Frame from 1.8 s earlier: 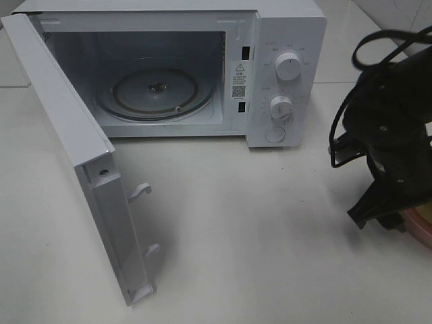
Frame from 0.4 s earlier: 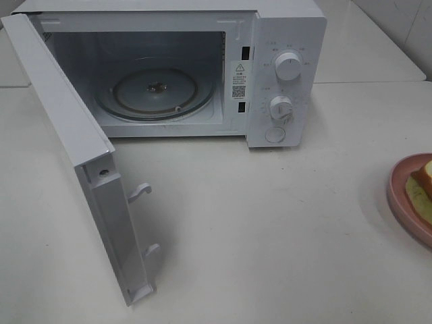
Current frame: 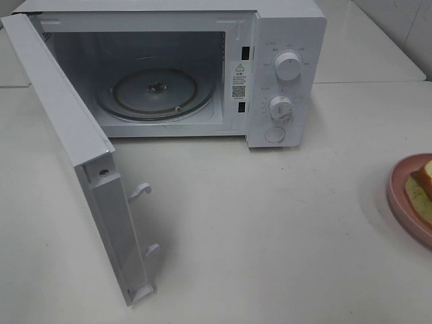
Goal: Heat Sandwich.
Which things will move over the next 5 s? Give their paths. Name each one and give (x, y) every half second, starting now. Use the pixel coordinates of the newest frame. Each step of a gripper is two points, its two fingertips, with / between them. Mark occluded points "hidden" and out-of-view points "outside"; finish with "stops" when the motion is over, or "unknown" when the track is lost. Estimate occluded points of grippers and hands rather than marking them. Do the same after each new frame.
white microwave door: (74, 147) (74, 147) (74, 147) (74, 147) (74, 147) (74, 147) (74, 147) (74, 147) (74, 147) (74, 147) (90, 142)
left gripper: outside outside outside outside outside outside outside outside outside (12, 128)/(1, 93) (44, 122)/(36, 86)

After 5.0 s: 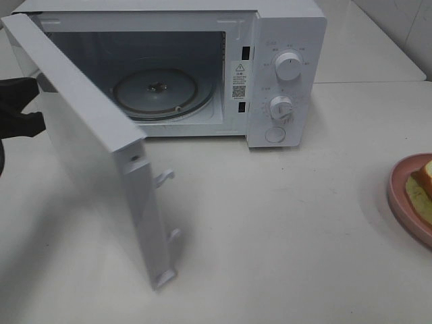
white microwave door: (90, 142) (138, 101) (140, 92) (140, 91) (140, 87) stops
left gripper: (44, 122)/(36, 86) (116, 126)/(106, 89) (168, 113)/(149, 78) (212, 97)/(189, 66) (236, 92)/(210, 64) (239, 90)/(213, 62) (242, 89)/(216, 61) (226, 119)/(202, 86) (197, 165)/(206, 135) (128, 184)/(130, 145) (50, 196)/(32, 143)

